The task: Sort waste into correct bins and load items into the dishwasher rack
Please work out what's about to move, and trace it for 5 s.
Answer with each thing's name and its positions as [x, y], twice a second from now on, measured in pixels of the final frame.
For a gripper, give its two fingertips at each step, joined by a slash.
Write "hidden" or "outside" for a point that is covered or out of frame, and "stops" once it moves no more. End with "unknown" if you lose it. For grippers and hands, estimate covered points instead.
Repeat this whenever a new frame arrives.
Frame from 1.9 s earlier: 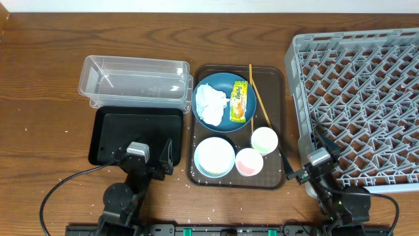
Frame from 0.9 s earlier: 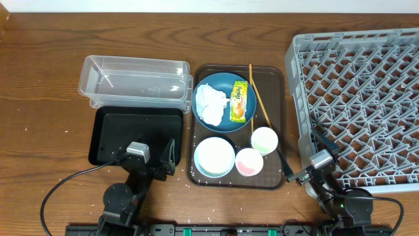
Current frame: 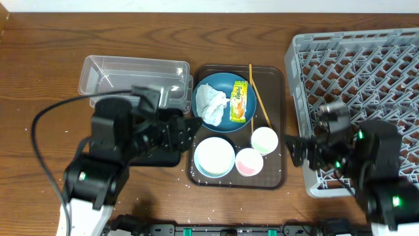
pink cup: [249, 162] [249, 162] [251, 163] [242, 153] [233, 125] [235, 131] [235, 132] [303, 131] [369, 138] [357, 148] [344, 142]
robot's left gripper: [178, 111]/[204, 120] [224, 152]/[245, 165] [240, 156]/[245, 159] [230, 146]/[231, 147] [216, 120]/[217, 120] [218, 126]/[218, 126] [218, 127]/[218, 127] [217, 125]/[220, 129] [217, 124]/[220, 128] [216, 123]/[220, 128] [221, 123]/[232, 128]
robot's right gripper: [283, 136]/[315, 127] [283, 122]/[314, 126] [286, 126]/[315, 132] [286, 128]/[315, 133] [249, 131]/[262, 112] [228, 154]/[232, 128] [235, 150]/[238, 129] [269, 132]/[282, 122] [361, 143]/[380, 159] [344, 140]/[366, 156] [337, 136]/[364, 155]

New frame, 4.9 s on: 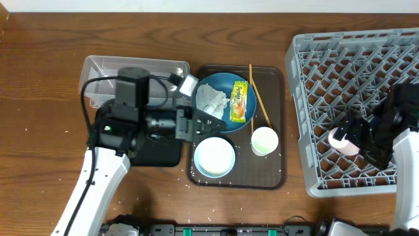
pale green cup: [264, 141] [264, 141] [264, 141] [264, 141] [264, 141] [259, 138] [235, 109] [224, 108] [254, 146] [292, 190] [300, 206]
robot's left gripper: [218, 122]/[226, 127] [230, 127]/[248, 136] [225, 130]/[245, 139] [232, 123]/[253, 134] [248, 138]/[260, 144] [248, 130]/[248, 131] [213, 101]/[213, 101] [215, 106]/[215, 106] [215, 107]/[215, 107] [215, 107]/[215, 107] [218, 106]/[221, 106]
robot's right gripper: [336, 136]/[365, 157] [347, 141]/[351, 144] [363, 148]/[366, 151] [351, 130]/[366, 143] [345, 133]/[360, 148] [332, 132]/[348, 141] [280, 120]/[293, 110] [234, 125]/[245, 109] [229, 122]/[237, 110] [342, 122]/[349, 125] [332, 122]/[350, 127]

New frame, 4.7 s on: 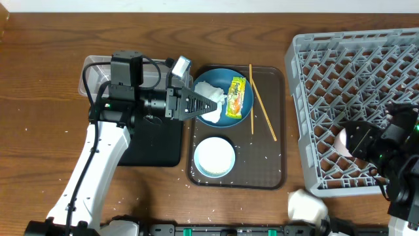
pale green cup: [307, 207] [296, 206] [284, 205] [285, 205] [285, 206] [286, 207] [284, 209] [260, 167] [232, 121] [227, 122] [226, 122]
robot's left gripper: [215, 106]/[215, 106] [230, 112]/[236, 115] [239, 162]/[253, 175] [270, 187]/[287, 192] [267, 207]/[285, 202] [270, 209]/[288, 199] [289, 200]/[290, 199] [274, 164]/[274, 164] [222, 114]/[222, 113] [221, 124]/[221, 124] [220, 123]/[220, 123]
robot's right gripper: [346, 124]/[360, 130] [326, 124]/[345, 128] [322, 126]/[343, 129] [320, 129]/[342, 133] [319, 132]/[340, 135] [319, 132]/[340, 136] [319, 132]/[340, 136] [319, 131]/[341, 135] [294, 134]/[310, 122] [244, 129]/[255, 113] [229, 134]/[235, 121]

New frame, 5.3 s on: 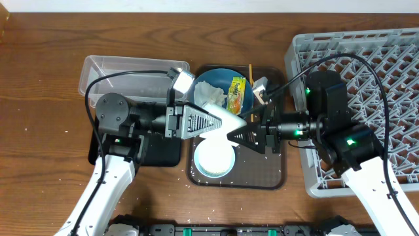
pale green cup: [224, 123] [299, 109] [381, 136] [393, 150] [388, 152] [381, 153] hidden hidden hidden hidden hidden
light blue bowl: [214, 157] [214, 157] [214, 157] [214, 157] [214, 157] [214, 157] [214, 157] [214, 157] [214, 157] [213, 153] [193, 139]
robot's left gripper: [220, 122]/[220, 124] [220, 118]/[219, 124] [220, 119]/[218, 125] [220, 120]/[218, 126] [220, 120]/[218, 126] [221, 118]/[219, 127] [217, 107]/[221, 99] [217, 156]/[234, 156] [224, 151]/[241, 158] [230, 155]/[235, 158] [226, 142]/[227, 142]
robot's right gripper: [229, 134]/[234, 122] [301, 113]/[314, 116] [389, 136]/[399, 153] [398, 144]/[404, 163] [394, 128]/[398, 156] [343, 105]/[357, 116] [301, 116]/[327, 121] [302, 114]/[330, 121] [298, 113]/[325, 122] stops

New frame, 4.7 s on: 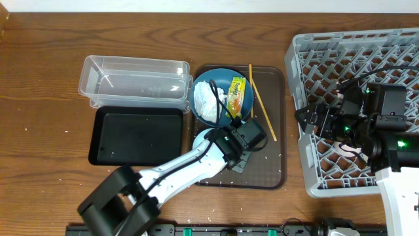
light blue bowl: [213, 149] [176, 130] [162, 119] [162, 122] [160, 125] [163, 125] [180, 133] [208, 142] [213, 158] stops
white rice: hidden [168, 128] [150, 130] [153, 136] [156, 141] stops
robot's left gripper: [231, 156]/[232, 156] [194, 122]/[195, 122] [163, 109]/[163, 109] [159, 112]/[159, 112] [157, 116]/[157, 116] [161, 116]/[161, 116] [180, 129]/[180, 128] [220, 154]/[221, 155] [216, 154]/[233, 163] [211, 117]/[233, 125] [207, 105]/[226, 112]

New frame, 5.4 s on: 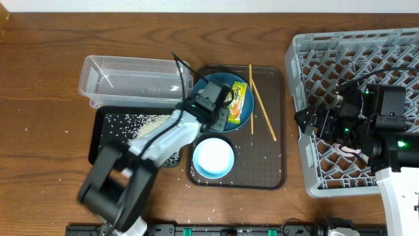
crumpled white napkin: [209, 104] [155, 79] [154, 85] [153, 88] [153, 88] [153, 88] hidden [153, 88] stops
yellow snack wrapper: [236, 102] [236, 102] [236, 102] [236, 102] [236, 102] [234, 93] [182, 82] [172, 81] stops
robot's left gripper: [216, 113]/[217, 113] [176, 77]/[177, 77] [194, 75]/[214, 78] [223, 96]/[239, 102] [227, 99]/[239, 105] [232, 98]/[233, 98] [158, 73]/[169, 71] [139, 83]/[167, 81] [116, 97]/[152, 95] [113, 101]/[150, 99] [122, 120]/[154, 119]

